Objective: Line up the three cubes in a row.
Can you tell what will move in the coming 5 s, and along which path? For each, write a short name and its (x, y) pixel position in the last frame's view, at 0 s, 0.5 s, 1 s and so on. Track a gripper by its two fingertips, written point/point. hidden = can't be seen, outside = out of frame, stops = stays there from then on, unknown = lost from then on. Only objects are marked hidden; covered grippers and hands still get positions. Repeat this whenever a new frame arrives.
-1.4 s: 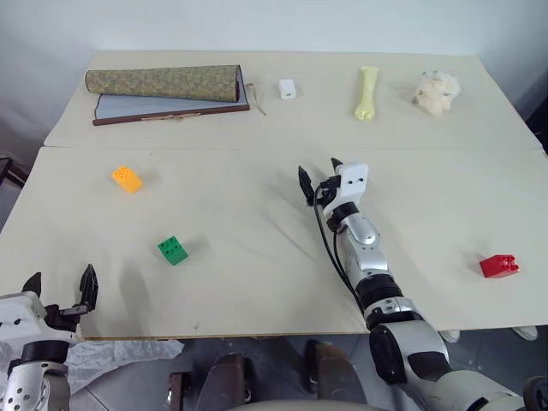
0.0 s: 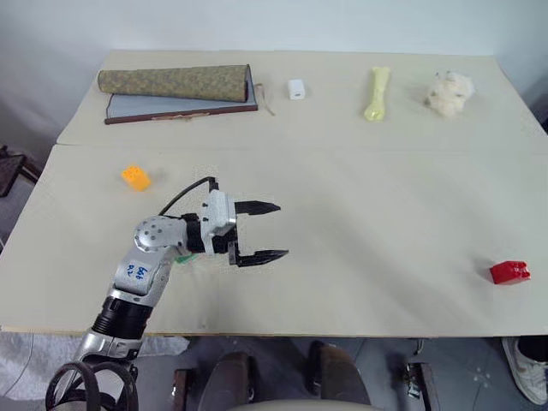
red cube: (509, 272) (511, 273) (514, 276) (458, 240) (354, 225) (326, 221) (325, 220) (327, 220) (325, 220) (332, 221) (334, 221)
green cube: (182, 249) (184, 248) (186, 247) (179, 249) (178, 247) (174, 249) (174, 248) (177, 246) (177, 246) (201, 234) (250, 227)
left gripper: (281, 208)/(289, 251) (285, 212)/(291, 256) (289, 215)/(294, 260) (274, 211)/(280, 256) (233, 213)/(247, 254) (217, 216)/(234, 256) (128, 254)/(156, 281) (83, 270)/(117, 290) (159, 228)/(181, 251) (194, 226)/(207, 242) (245, 216)/(252, 237)
right gripper: outside outside (507, 271)/(494, 277) (454, 232)/(441, 246) (350, 214)/(347, 236) (318, 210)/(322, 238) (349, 207)/(350, 242) (371, 208)/(370, 251) (364, 225)/(366, 273) (369, 229)/(366, 276) (392, 239)/(383, 285)

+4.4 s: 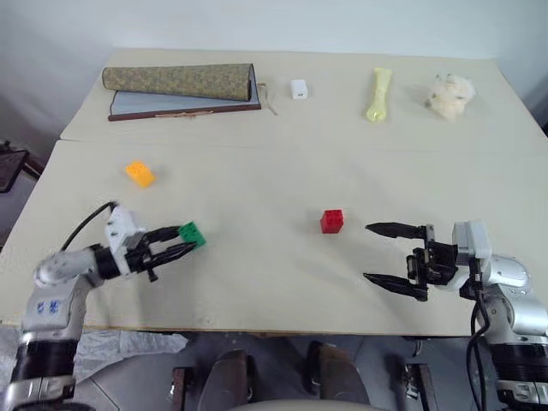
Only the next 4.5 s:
green cube: (191, 235) (240, 228) (289, 221) (280, 222) (287, 222) (285, 222) (279, 223) (278, 223) (279, 223) (283, 223)
orange cube: (140, 174) (140, 173) (141, 172) (129, 178) (139, 173) (136, 175) (126, 179) (136, 185) (200, 208) (226, 218)
left gripper: (183, 228)/(198, 243) (235, 218)/(243, 238) (287, 209)/(288, 233) (174, 202)/(197, 229) (85, 247)/(126, 252) (89, 196)/(127, 204) (111, 170)/(143, 183) (135, 179)/(157, 190) (200, 199)/(211, 218) (229, 207)/(235, 231)
right gripper: (365, 227)/(363, 274) (388, 237)/(379, 283) (411, 247)/(396, 292) (357, 216)/(347, 261) (330, 205)/(325, 253) (327, 201)/(321, 247) (328, 201)/(319, 247) (332, 206)/(321, 252) (360, 223)/(351, 268) (375, 237)/(365, 280)

